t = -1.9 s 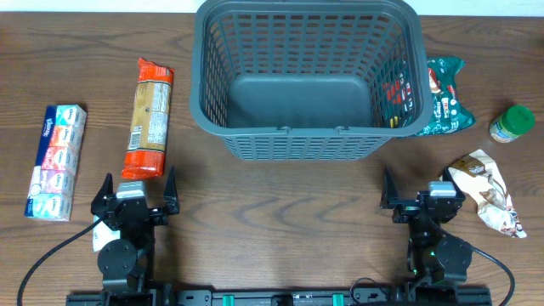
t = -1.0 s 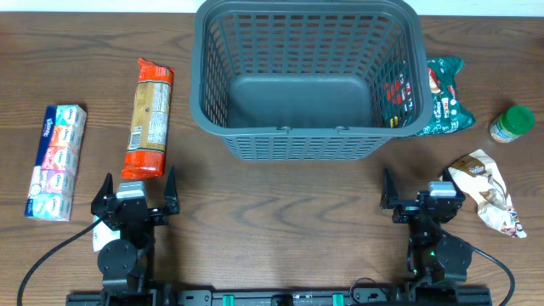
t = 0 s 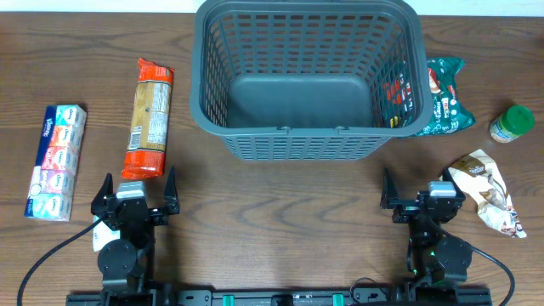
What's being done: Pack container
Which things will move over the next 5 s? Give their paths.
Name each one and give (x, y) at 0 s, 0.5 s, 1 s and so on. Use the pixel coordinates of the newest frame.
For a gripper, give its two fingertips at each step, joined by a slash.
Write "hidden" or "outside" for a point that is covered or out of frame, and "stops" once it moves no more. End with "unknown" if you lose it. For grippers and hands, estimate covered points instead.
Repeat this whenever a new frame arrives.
robot's right gripper: (391, 170)/(438, 170) (391, 170)/(438, 170) (391, 170)/(438, 170) (391, 170)/(438, 170) (391, 170)/(438, 170) (391, 170)/(438, 170) (391, 170)/(438, 170) (391, 170)/(438, 170) (391, 170)/(438, 170) (429, 137)/(485, 144) (491, 68)/outside

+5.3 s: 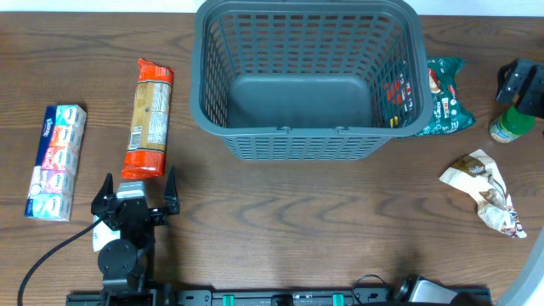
green coffee bag: (428, 96) (428, 96) (428, 96) (428, 96) (428, 96) (428, 96) (428, 96) (428, 95) (430, 94) (442, 86) (488, 47)
robot's right gripper: (510, 72)/outside (511, 107)/outside (483, 127)/(531, 143) (448, 110)/(494, 115) (454, 67)/(500, 70) (434, 78)/(475, 78) (416, 98)/(451, 98) (411, 104)/(444, 106) (432, 101)/(433, 102) (440, 101)/(440, 102) (508, 45)/(508, 45)

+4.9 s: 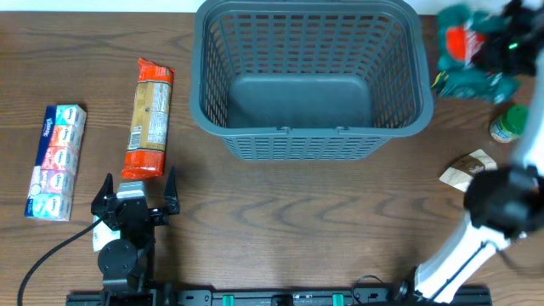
green coffee bag: (474, 54) (473, 38) (394, 50) (364, 59) (357, 65) (336, 96) (332, 103) stops
robot's right gripper: (487, 59)/(488, 59) (518, 33)/(519, 33) (409, 53)/(409, 52) (371, 65)/(371, 65) (368, 68)/(368, 68) (351, 69)/(390, 66) (384, 61)/(424, 63) outside (539, 157)/outside (520, 191)/(509, 228) (541, 192)/(522, 227)

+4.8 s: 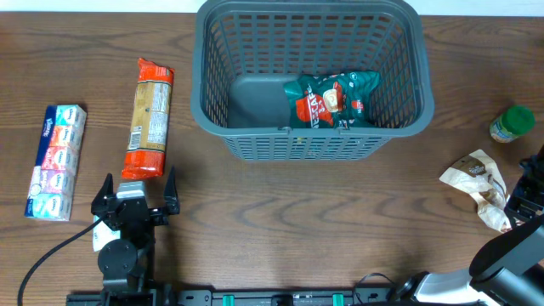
white and brown pouch: (486, 192) (486, 192) (486, 191) (485, 190) (484, 187) (489, 181) (518, 118) (479, 53) (410, 48) (364, 67) (356, 87)
robot's right gripper: (539, 192)/(521, 227) outside/(523, 227) outside/(527, 212) (513, 202)/(491, 220) (491, 206)/(486, 211) (488, 207)/(487, 207) outside outside (395, 19)/(396, 19) (362, 54)/(363, 54) (340, 54)/(387, 55)

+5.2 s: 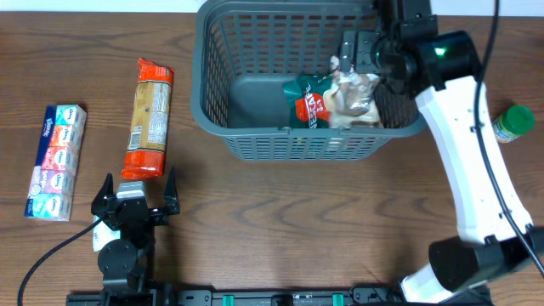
robot's right gripper: (350, 48)/(400, 49) (488, 54)/outside (500, 90)/outside (504, 98)/outside (534, 100)/outside (536, 87)/outside (515, 101)/outside (502, 112)/(536, 135) (504, 110)/(536, 132) (498, 115)/(529, 137) (505, 122)/(519, 132)

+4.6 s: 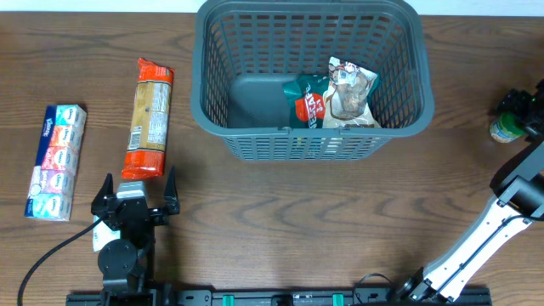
small jar with green lid: (512, 124) (510, 125) (510, 96) (477, 62) (379, 75) (291, 90) (271, 115) (279, 117) stops
robot's right gripper: (497, 117)/(527, 137) (505, 123)/(519, 133) (495, 109)/(510, 119) (492, 14)/(514, 18) (361, 45)/(383, 36) (278, 100)/(294, 90) (262, 126)/(277, 118) (275, 121)/(290, 114) (277, 125)/(292, 118) (268, 128)/(299, 116) (275, 70)/(318, 53)

